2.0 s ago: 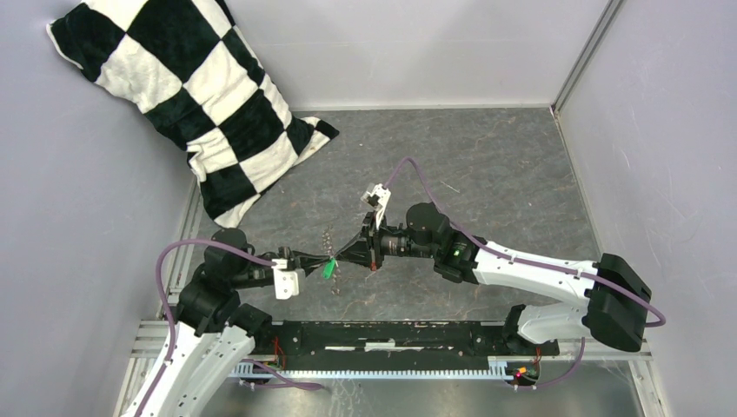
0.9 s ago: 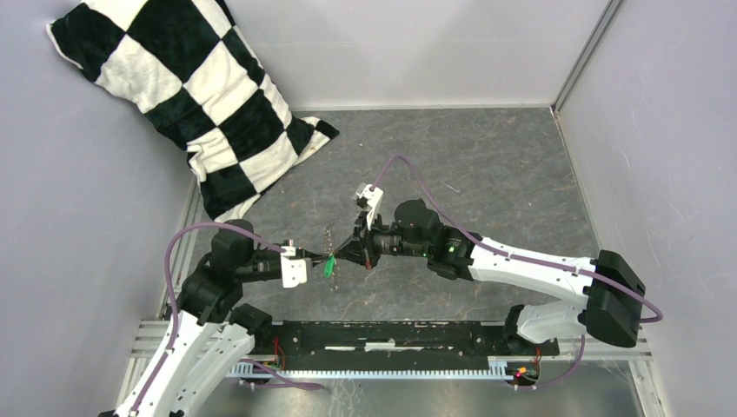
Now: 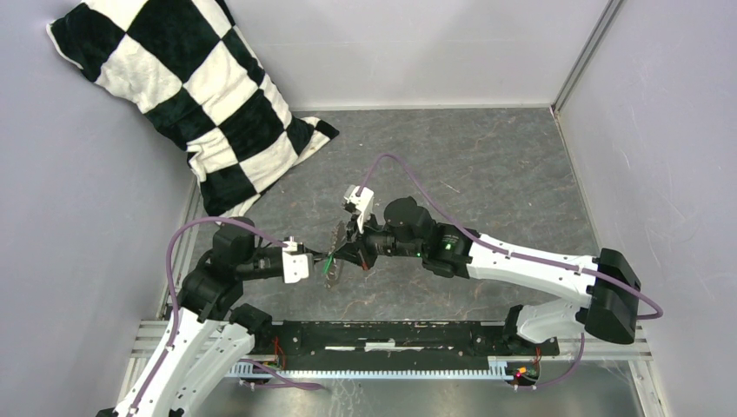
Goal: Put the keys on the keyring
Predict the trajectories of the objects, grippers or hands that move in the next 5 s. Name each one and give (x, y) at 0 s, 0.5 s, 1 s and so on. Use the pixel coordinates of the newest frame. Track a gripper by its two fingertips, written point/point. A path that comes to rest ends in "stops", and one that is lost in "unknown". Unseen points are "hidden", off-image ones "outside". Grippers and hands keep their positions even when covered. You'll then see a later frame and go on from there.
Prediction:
large metal keyring: (335, 256) (333, 251) (333, 252) (334, 253) (337, 257) (335, 257) (333, 256) (330, 263) (334, 263) (335, 276) (307, 277)
key with green tag: (328, 264) (334, 260) (327, 257) hidden hidden (328, 258) (344, 253) (358, 258) (345, 269) (348, 268) (365, 257)
robot's right gripper: (332, 254)/(332, 254) (328, 252)/(328, 252) (325, 254)/(325, 254) (324, 254)/(324, 254) (329, 254)/(329, 254) (335, 257)/(335, 257) (349, 254)/(349, 254) (359, 249)/(359, 249) (346, 265)/(346, 265) (347, 263)/(347, 263) (364, 254)/(364, 254)

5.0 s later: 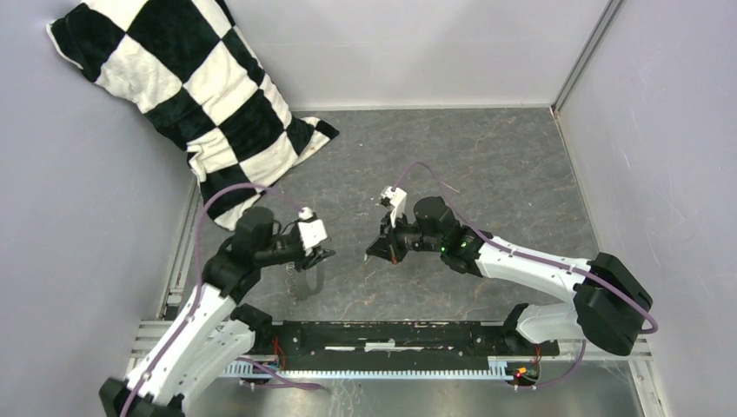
large metal keyring: (304, 276) (304, 274) (304, 274) (304, 274) (303, 274) (305, 277) (309, 272) (320, 269) (320, 265) (307, 264) (303, 270)
key with green tag: (366, 256) (384, 258) (390, 268) stops
robot's left gripper: (331, 240)/(335, 251) (312, 209)/(325, 230) (286, 203)/(308, 224) (250, 206)/(277, 215) (239, 208)/(266, 213) (241, 208)/(267, 213) (244, 210)/(269, 215) (244, 210)/(269, 215) (266, 228)/(283, 238) (296, 240)/(299, 251) (305, 240)/(306, 249)
robot's right gripper: (367, 250)/(367, 250) (386, 253)/(386, 253) (395, 255)/(412, 242) (310, 272)/(314, 256) (283, 282)/(281, 269) (289, 278)/(287, 264) (297, 263)/(295, 251) (307, 255)/(307, 255) (312, 246)/(312, 246) (306, 243)/(306, 243) (307, 250)/(307, 250)

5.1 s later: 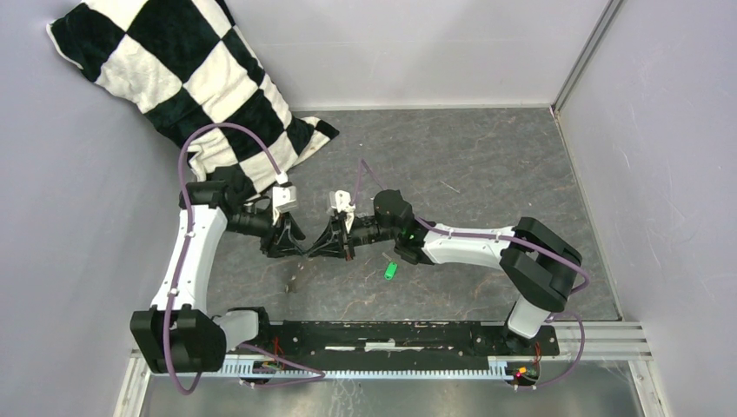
large metal keyring: (303, 272) (313, 279) (316, 272) (316, 274) (322, 273) (326, 268) (326, 268) (323, 266) (323, 271) (318, 276) (324, 273)
robot's left gripper: (305, 239)/(307, 253) (311, 241)/(311, 264) (316, 250)/(315, 268) (316, 258)/(315, 262) (316, 262)/(316, 262) (317, 261)/(317, 261) (316, 261)/(316, 261) (316, 262)/(316, 262) (315, 263)/(315, 263) (316, 264)/(316, 264) (318, 256)/(318, 256)
robot's right gripper: (308, 252)/(308, 252) (315, 260)/(315, 260) (322, 255)/(322, 255) (319, 255)/(319, 255) (318, 256)/(318, 256) (336, 260)/(334, 243) (327, 269)/(325, 259) (324, 267)/(323, 255) (318, 257)/(317, 254) (323, 260)/(323, 260) (325, 267)/(324, 257)

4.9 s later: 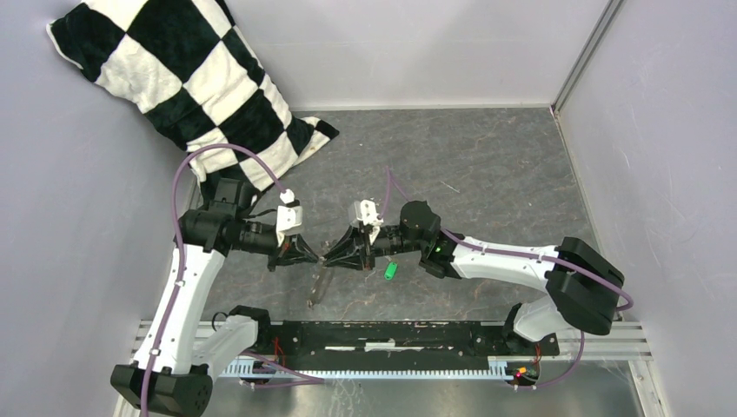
large metal keyring: (321, 275) (332, 263) (327, 262) (324, 260) stops
robot's right gripper: (324, 264)/(323, 259) (337, 270)/(334, 246) (338, 256)/(337, 238) (329, 263)/(329, 259) (326, 271)/(326, 267) (330, 271)/(331, 256) (331, 270)/(334, 252) (321, 256)/(322, 250) (322, 257)/(323, 252) (324, 252)/(324, 252) (330, 253)/(330, 253)

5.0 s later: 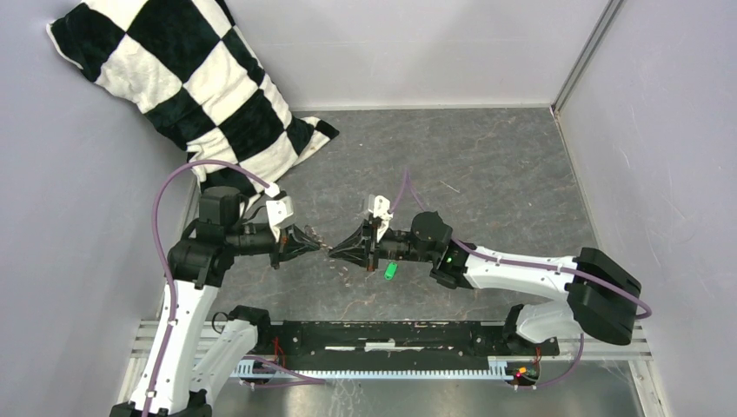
large metal keyring: (328, 256) (328, 261) (324, 252) (333, 261) (343, 269) stops
robot's left gripper: (318, 245)/(318, 245) (312, 227)/(321, 248) (310, 223)/(320, 255) (311, 231)/(316, 246) (316, 254)/(316, 254) stops
robot's right gripper: (329, 253)/(329, 253) (334, 263)/(334, 263) (324, 249)/(324, 249) (333, 256)/(333, 256) (337, 267)/(337, 267) (338, 261)/(337, 258) (343, 262)/(342, 245) (331, 273)/(330, 262) (330, 266)/(330, 266) (338, 268)/(338, 268) (347, 268)/(347, 268)

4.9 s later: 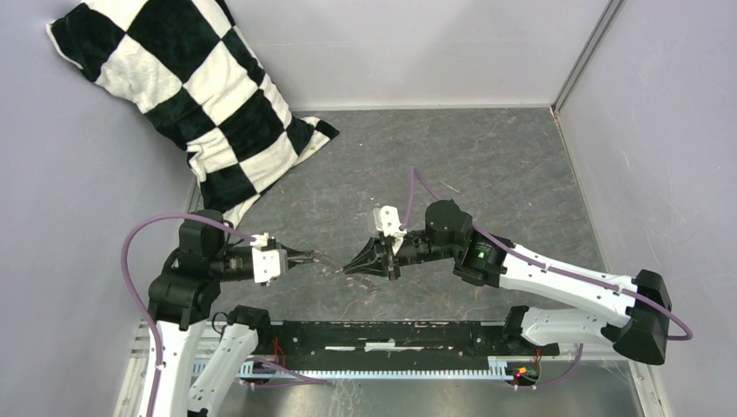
large metal keyring: (346, 271) (347, 276) (347, 279) (346, 285) (343, 283) (338, 275) (332, 270) (327, 268) (323, 267) (322, 265) (329, 284)
robot's left gripper: (313, 255)/(313, 255) (312, 252)/(312, 252) (314, 246)/(315, 261) (317, 253)/(318, 264) (323, 263)/(323, 281) (321, 268)/(321, 290) (314, 264)/(316, 278) (315, 267)/(318, 271) stops
robot's right gripper: (344, 269)/(344, 269) (358, 267)/(358, 267) (355, 266)/(355, 266) (350, 265)/(350, 265) (344, 263)/(344, 263) (338, 260)/(338, 260) (331, 257)/(331, 257) (326, 252)/(326, 252) (321, 251)/(321, 251) (321, 251)/(321, 251) (325, 250)/(325, 239)

